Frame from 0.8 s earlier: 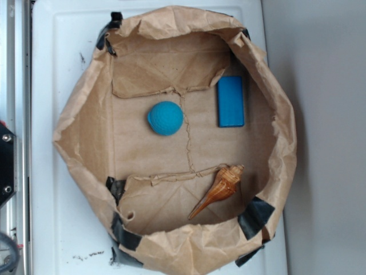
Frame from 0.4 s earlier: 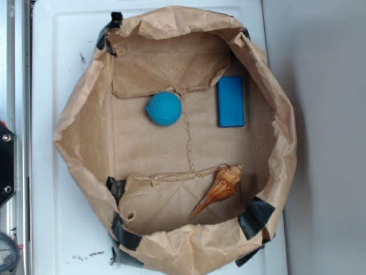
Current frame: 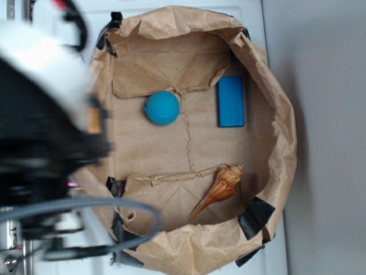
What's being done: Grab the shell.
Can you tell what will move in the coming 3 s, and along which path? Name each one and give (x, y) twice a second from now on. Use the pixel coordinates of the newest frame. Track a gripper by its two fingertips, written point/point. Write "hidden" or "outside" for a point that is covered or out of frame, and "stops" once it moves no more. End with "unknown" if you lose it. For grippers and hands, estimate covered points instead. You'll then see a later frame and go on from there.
teal dimpled ball: (162, 108) (162, 109) (162, 110) (167, 113) (171, 116) (167, 115) (164, 113)
black robot gripper: (94, 112)/(80, 175) (135, 101)/(122, 158) (175, 90)/(164, 141) (205, 95)/(194, 141) (223, 111)/(212, 155) (233, 132)/(222, 174) (243, 152)/(232, 192)

